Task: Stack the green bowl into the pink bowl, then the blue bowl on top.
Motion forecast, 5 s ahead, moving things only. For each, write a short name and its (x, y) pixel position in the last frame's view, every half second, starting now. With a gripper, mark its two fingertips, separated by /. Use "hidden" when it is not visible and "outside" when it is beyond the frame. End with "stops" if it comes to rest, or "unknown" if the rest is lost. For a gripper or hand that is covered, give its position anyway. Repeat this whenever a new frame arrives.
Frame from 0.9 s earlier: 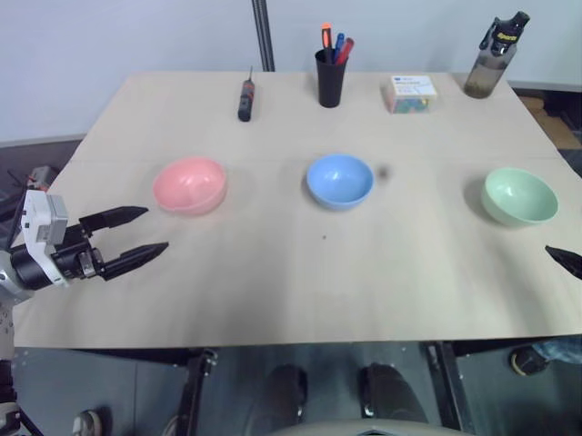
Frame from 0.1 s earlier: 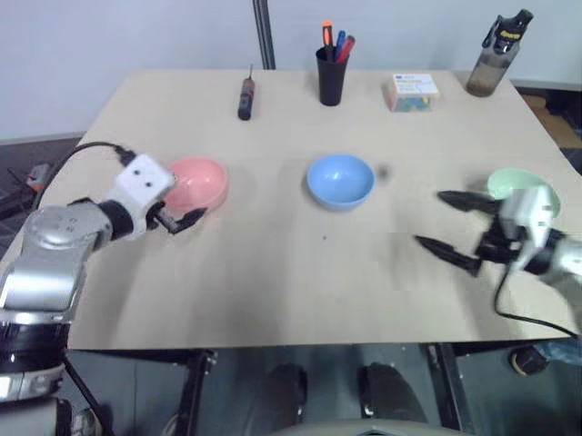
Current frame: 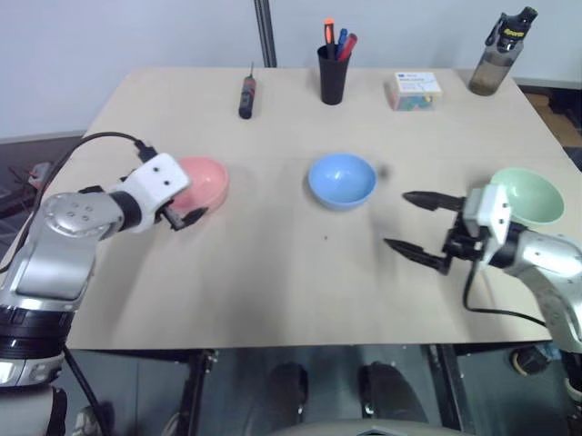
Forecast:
pink bowl: (190, 185) (189, 176) (280, 222) (306, 224) (306, 224) (306, 224) (306, 224) (308, 227) (300, 230) stops
green bowl: (527, 194) (527, 194) (527, 194) (527, 194) (529, 191) (497, 188) (347, 196) (312, 216) (300, 223) stops
blue bowl: (340, 181) (343, 176) (343, 176) (343, 176) (343, 176) (343, 176) (343, 176) (343, 176) (332, 176) (346, 165) (338, 162)
left gripper: (182, 188)/(208, 208) (206, 190)/(221, 203) (279, 246)/(286, 258) (324, 240)/(315, 276) (293, 210)/(298, 247) (264, 190)/(278, 227) (235, 183)/(250, 223) (231, 186)/(247, 226) (228, 192)/(246, 232) (224, 193)/(243, 232) (222, 193)/(242, 230)
right gripper: (383, 239)/(402, 194) (356, 242)/(371, 194) (389, 248)/(410, 207) (435, 226)/(468, 193) (477, 210)/(498, 188) (471, 204)/(483, 188) (330, 229)/(336, 211) (344, 186)/(364, 150) (350, 197)/(357, 156) (349, 198)/(353, 179) (336, 208)/(346, 193)

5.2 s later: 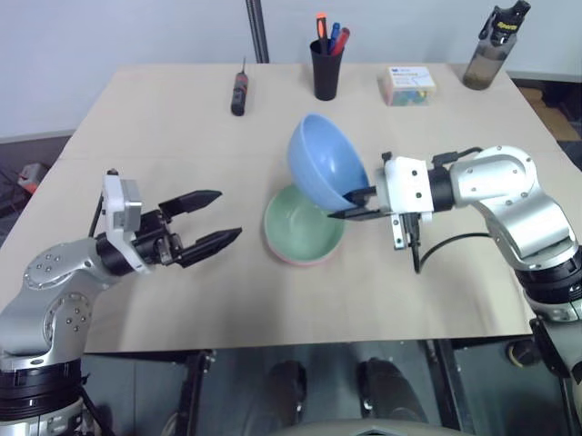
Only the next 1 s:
blue bowl: (327, 164) (321, 192) (317, 215)
right gripper: (327, 216)/(342, 196) (348, 227)/(361, 197) (379, 232)/(394, 189)

